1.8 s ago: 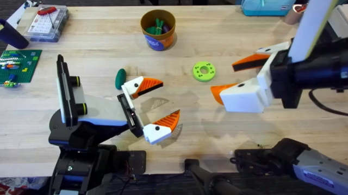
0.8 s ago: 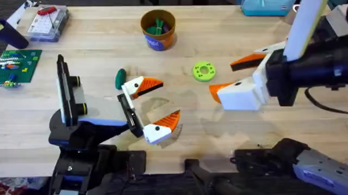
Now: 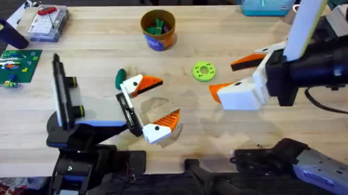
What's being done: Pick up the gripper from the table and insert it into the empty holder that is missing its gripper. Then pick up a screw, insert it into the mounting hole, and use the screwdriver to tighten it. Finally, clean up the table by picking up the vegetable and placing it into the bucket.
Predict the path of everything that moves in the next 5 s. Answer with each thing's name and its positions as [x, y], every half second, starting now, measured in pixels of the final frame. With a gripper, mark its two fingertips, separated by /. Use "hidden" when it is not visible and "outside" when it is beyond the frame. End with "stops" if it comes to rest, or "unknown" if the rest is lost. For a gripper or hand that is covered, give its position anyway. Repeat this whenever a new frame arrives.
robot's left gripper: [166, 84]/[182, 111] [169, 87]/[182, 113] [175, 99]/[175, 99] stops
robot's right gripper: [213, 92]/[233, 70] [212, 91]/[233, 69] [212, 91]/[233, 69] [219, 81]/[245, 64] [261, 54]/[294, 52] [268, 53]/[297, 55] [260, 58]/[284, 58] [254, 67]/[276, 67] [255, 66]/[276, 65] [255, 65]/[275, 65] [266, 65]/[266, 65]

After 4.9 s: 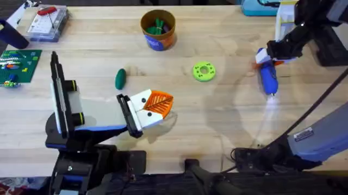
blue electric screwdriver: [268, 72] [267, 70] [273, 48] [271, 10] [256, 0] hidden hidden hidden [158, 7] [133, 18] [123, 31]
robot's right gripper: [262, 65]/[270, 65] [266, 65]/[266, 65] [273, 39]/[273, 39] outside outside outside outside outside outside outside [100, 14]/[100, 14]

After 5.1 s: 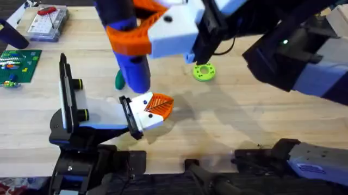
blue electric screwdriver: [123, 35] [120, 41] [122, 46] [120, 46] [120, 46] [120, 47] [120, 49] [120, 50] [121, 53] [122, 57] [122, 58]
robot's right gripper: [104, 24]/[104, 24] [104, 43]/[104, 43] [111, 54]/[111, 54] [110, 49]/[110, 49] [110, 49]/[110, 49] [109, 51]/[109, 51] [110, 53]/[110, 53] [111, 54]/[111, 54] [111, 58]/[111, 58] [114, 67]/[114, 67] [114, 69]/[114, 69]

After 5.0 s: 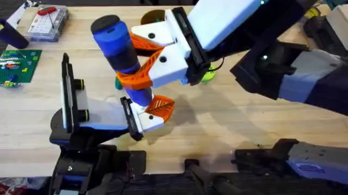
blue electric screwdriver: [122, 58] [122, 57] [121, 52] [121, 54] [121, 56] [119, 58] [117, 57] stops
robot's right gripper: [114, 69]/[114, 69] [114, 67]/[114, 67] [112, 56]/[112, 56] [113, 61]/[113, 61] [114, 65]/[114, 65] [110, 69]/[110, 69] [110, 66]/[110, 66] [110, 62]/[110, 62] [109, 59]/[109, 59] [109, 58]/[109, 58] [111, 61]/[111, 61]

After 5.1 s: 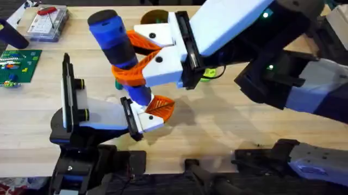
blue electric screwdriver: [120, 56] [120, 56] [121, 55] [121, 55] [121, 57] [121, 57] [123, 55] [125, 52] [166, 53] [208, 53] [241, 53]
robot's right gripper: [111, 61]/[111, 61] [111, 64]/[111, 64] [115, 64]/[115, 64] [114, 62]/[114, 62] [113, 65]/[113, 65] [112, 66]/[112, 66] [104, 57]/[104, 57] [116, 55]/[116, 55] [151, 9]/[151, 9] [217, 27]/[217, 27] [234, 50]/[234, 50]

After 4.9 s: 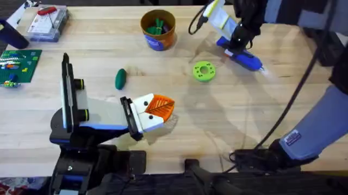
robot's left gripper: [176, 104]/[176, 104] [170, 90]/[183, 119] [161, 80]/[179, 103] [128, 58]/[156, 71] [100, 55]/[130, 58] [94, 69]/[123, 68] [108, 80]/[132, 79] stops
robot's right gripper: [233, 49]/[233, 49] [228, 54]/[240, 34] [229, 9]/outside outside [263, 46]/[305, 30] [251, 68]/[286, 58] stops

